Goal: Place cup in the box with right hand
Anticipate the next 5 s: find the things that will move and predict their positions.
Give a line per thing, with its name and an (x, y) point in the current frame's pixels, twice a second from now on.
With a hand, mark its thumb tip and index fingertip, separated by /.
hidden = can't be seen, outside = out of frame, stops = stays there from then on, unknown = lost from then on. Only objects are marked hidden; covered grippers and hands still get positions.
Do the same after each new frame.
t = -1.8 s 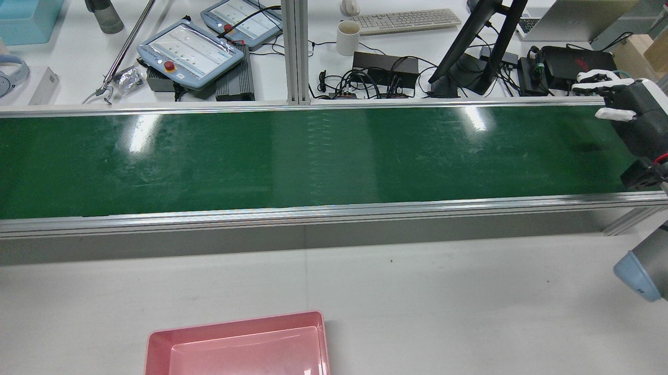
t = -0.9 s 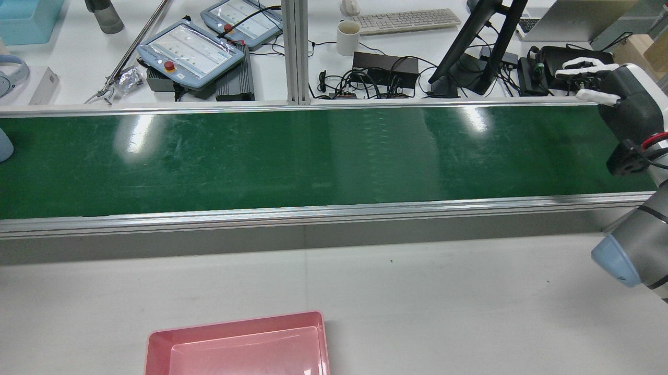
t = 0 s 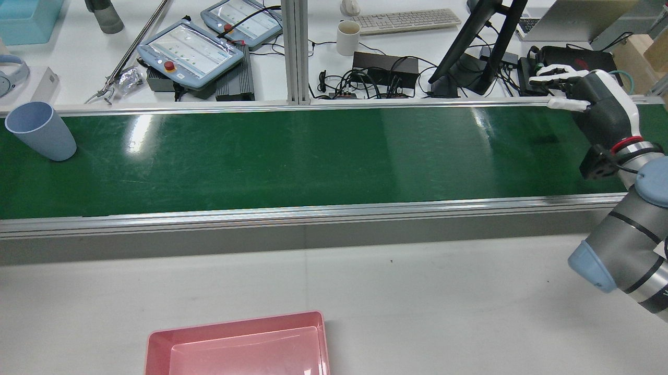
light blue plastic cup: (43, 131) (69, 130) (113, 128) (139, 127) (183, 126) (213, 125) (239, 125) (278, 123) (306, 122) (334, 122) (370, 121)
black and white robot hand: (549, 104)/(530, 80) (540, 109)/(522, 85) (538, 111)/(520, 86) (537, 111)/(519, 86) (530, 117)/(512, 89) (527, 119)/(510, 90) (526, 120)/(509, 90) (521, 119)/(505, 87) (514, 123)/(498, 89) stops

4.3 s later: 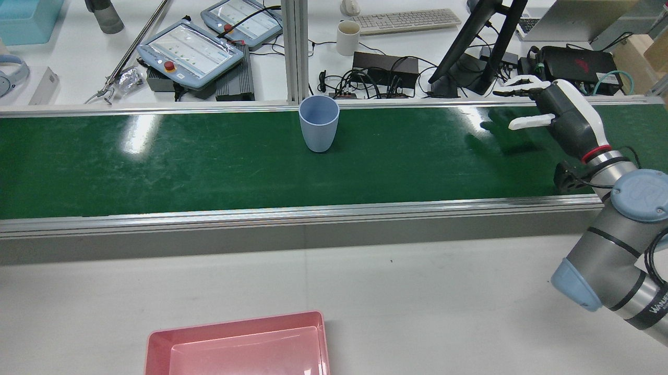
light blue plastic cup: (319, 122) (355, 121) (391, 121) (419, 120) (447, 119) (476, 118) (506, 117) (517, 117) (521, 103) (508, 93) (433, 167)
black and white robot hand: (510, 126)/(494, 92) (511, 125)/(494, 90) (511, 124)/(495, 88) (508, 128)/(492, 94) (505, 133)/(489, 100) (504, 134)/(488, 102) (507, 133)/(492, 100) (508, 133)/(498, 99) (508, 118)/(501, 81) (493, 112)/(483, 67) (419, 197)/(407, 139)

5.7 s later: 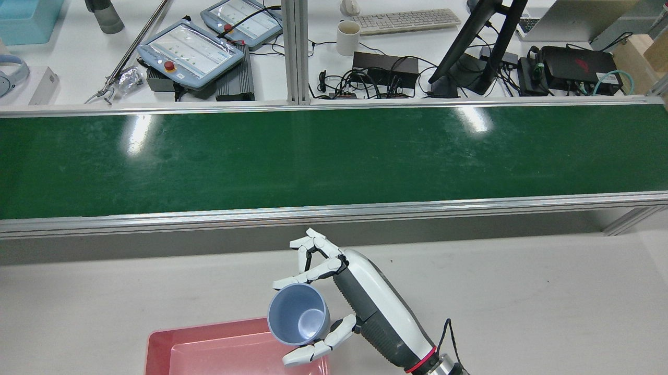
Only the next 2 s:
light blue plastic cup: (300, 316) (294, 340) hidden hidden hidden
black and white robot hand: (285, 360)/(274, 286) (291, 367)/(270, 309) (323, 326)/(289, 256) (396, 249)/(358, 181) (496, 148)/(460, 98)

